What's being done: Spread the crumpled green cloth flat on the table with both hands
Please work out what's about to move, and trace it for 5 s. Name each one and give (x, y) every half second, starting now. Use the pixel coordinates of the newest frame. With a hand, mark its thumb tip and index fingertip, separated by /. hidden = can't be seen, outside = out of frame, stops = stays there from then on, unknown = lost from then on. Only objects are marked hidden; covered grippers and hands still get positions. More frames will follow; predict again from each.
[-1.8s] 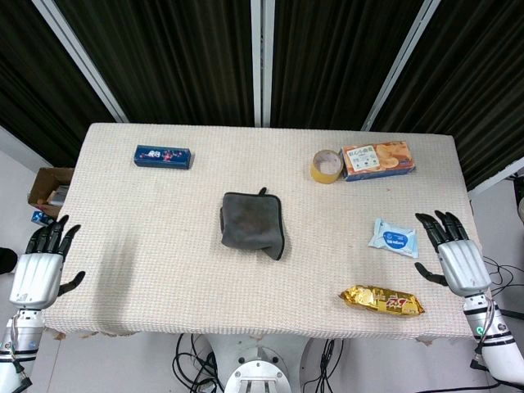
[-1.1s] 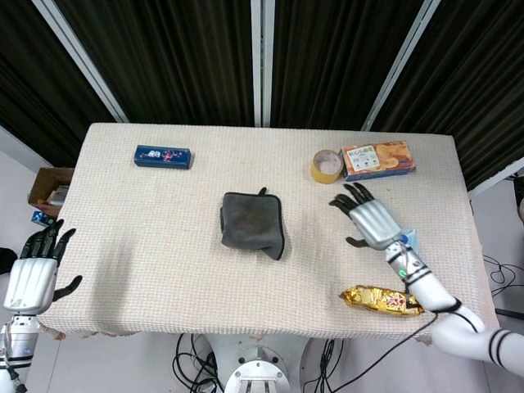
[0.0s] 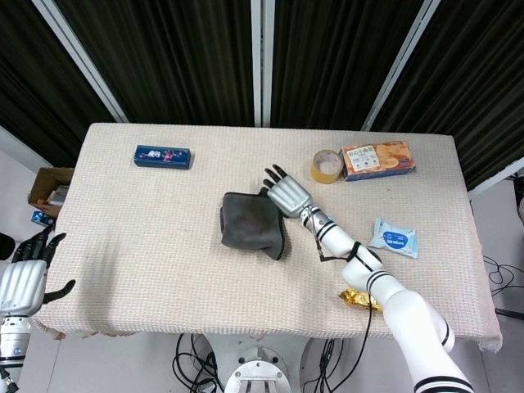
green and grey cloth: (252, 223) (252, 223) (252, 222) (250, 219) (248, 222) (246, 237) (246, 263) stops
left robot hand: (75, 281)/(65, 234) (74, 281)/(64, 234) (77, 278)/(68, 232) (97, 266)/(93, 221) (122, 246)/(124, 204) (128, 238)/(129, 199) (156, 229)/(161, 195) (202, 224)/(214, 198) (229, 235)/(246, 213) (235, 246)/(252, 229) (235, 249)/(250, 237)
right robot hand: (277, 207)/(262, 191) (271, 200)/(262, 190) (264, 192)/(259, 186) (255, 185)/(251, 179) (240, 201)/(235, 196) (231, 231)/(225, 226) (235, 259)/(230, 257) (237, 259)/(231, 257) (235, 255)/(230, 252) (235, 251)/(229, 248) (235, 251)/(229, 247)

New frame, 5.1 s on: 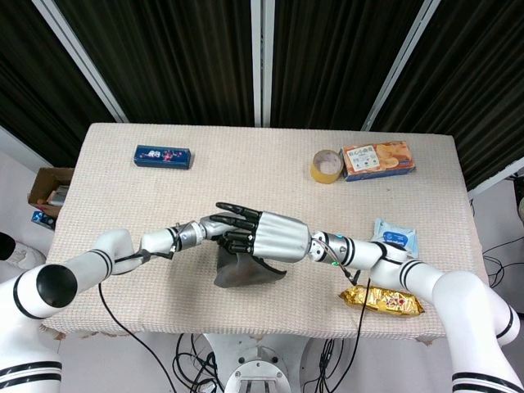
green and grey cloth: (246, 263) (247, 258) (244, 243) (235, 219) (223, 189) (219, 191) (220, 214) (220, 227) (217, 237) (215, 242) (215, 242)
left robot hand: (235, 249)/(249, 238) (233, 240)/(242, 227) (208, 214)/(212, 201) (183, 188)/(183, 175) (163, 165)/(161, 152) (161, 185)/(159, 173) (158, 220)/(158, 209) (153, 242)/(159, 223) (147, 256)/(153, 223) (125, 254)/(125, 214) (116, 255)/(113, 215)
right robot hand: (235, 251)/(229, 247) (243, 241)/(238, 237) (251, 224)/(246, 220) (250, 197)/(245, 193) (253, 175)/(248, 171) (260, 194)/(255, 190) (255, 236)/(250, 233) (245, 263)/(240, 261) (235, 272)/(219, 268) (250, 256)/(232, 246) (250, 277)/(230, 268)

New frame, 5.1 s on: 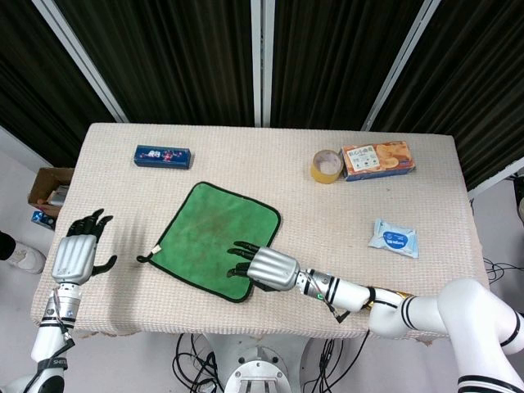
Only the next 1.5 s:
left robot hand: (115, 256)/(112, 216) (114, 260)/(111, 219) (104, 261)/(97, 219) (74, 261)/(58, 215)
right robot hand: (248, 284)/(228, 275) (228, 303)/(218, 298) (264, 286)/(244, 273) (339, 237)/(322, 203)

